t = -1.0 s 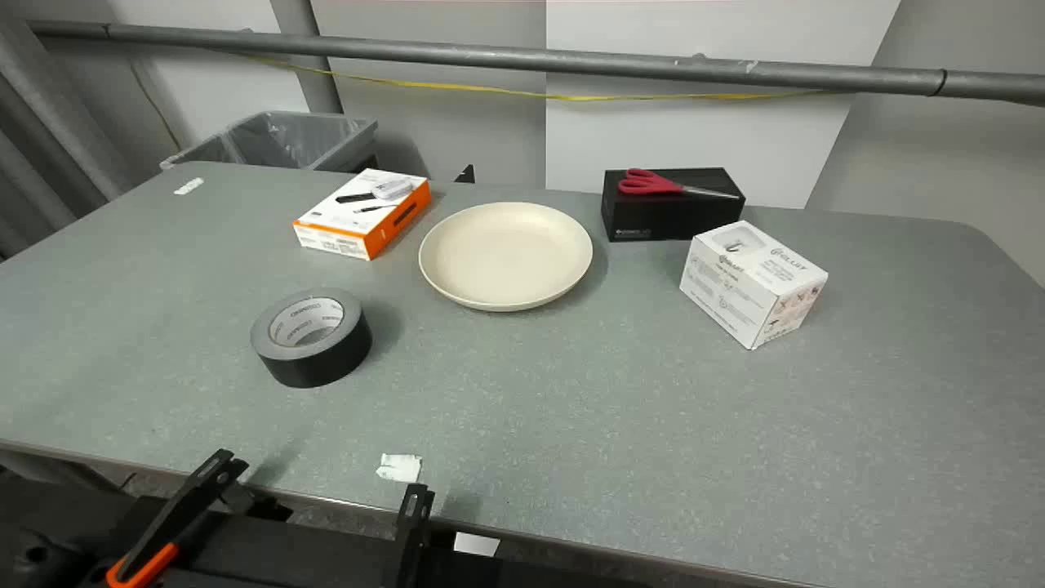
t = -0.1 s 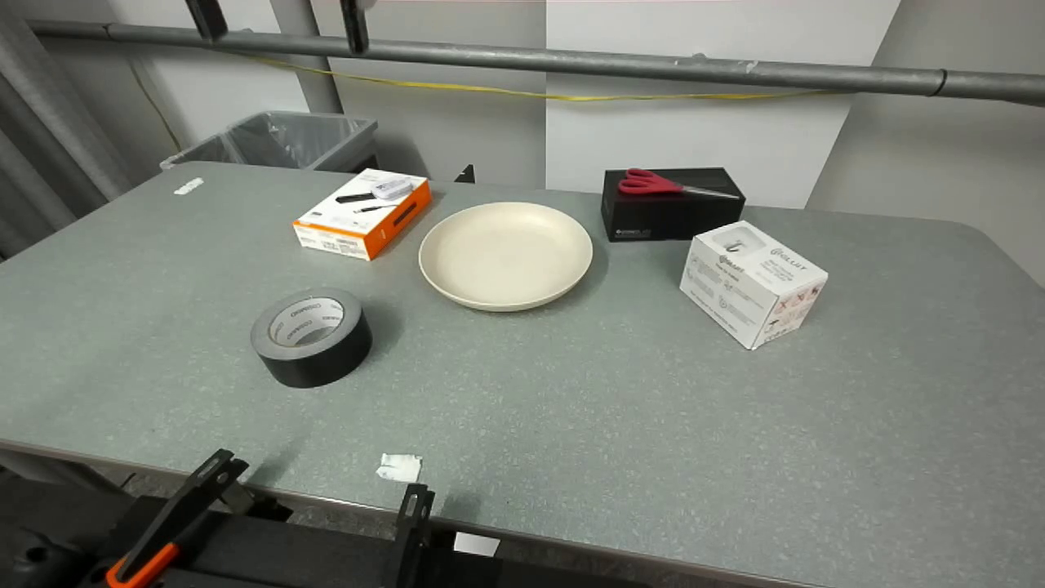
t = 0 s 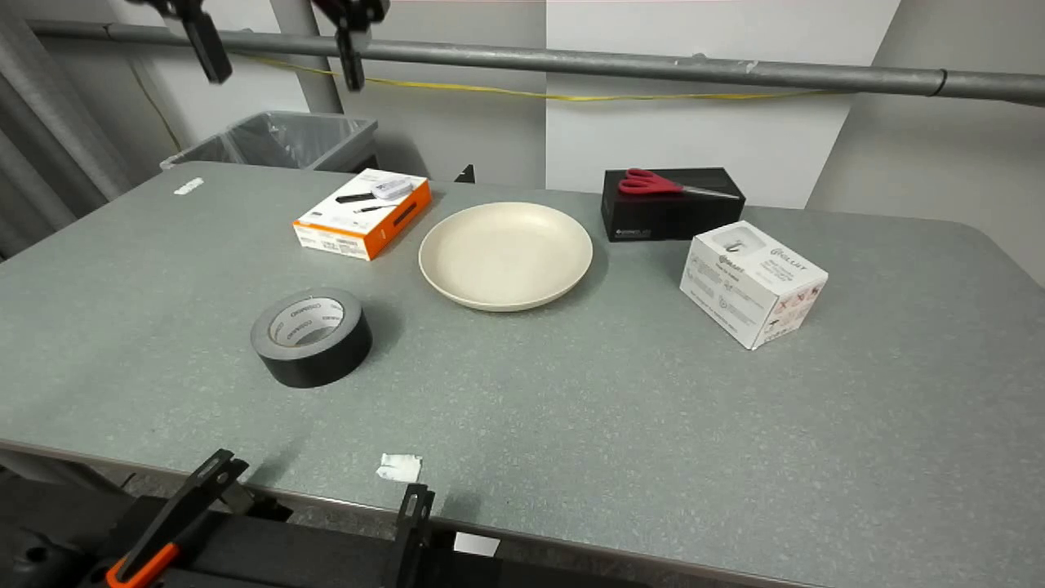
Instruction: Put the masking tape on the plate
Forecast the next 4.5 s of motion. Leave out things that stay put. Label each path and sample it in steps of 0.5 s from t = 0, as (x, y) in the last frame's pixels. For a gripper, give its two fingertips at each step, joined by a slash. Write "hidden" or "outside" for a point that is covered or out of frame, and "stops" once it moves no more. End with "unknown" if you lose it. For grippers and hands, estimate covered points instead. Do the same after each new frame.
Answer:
roll of dark gray tape: (310, 338) (310, 338) (310, 338) (310, 338) (311, 336) (329, 312) (390, 259) (462, 204) (482, 228) (484, 248)
robot gripper: (220, 80)/(356, 90) (223, 166)/(342, 165) (246, 197)/(353, 197) (290, 276)/(371, 275) (327, 334)/(380, 335) (357, 315)/(385, 325) (415, 267)/(439, 282) (484, 220)/(505, 235) (499, 240)/(519, 253) (497, 252)/(521, 267)

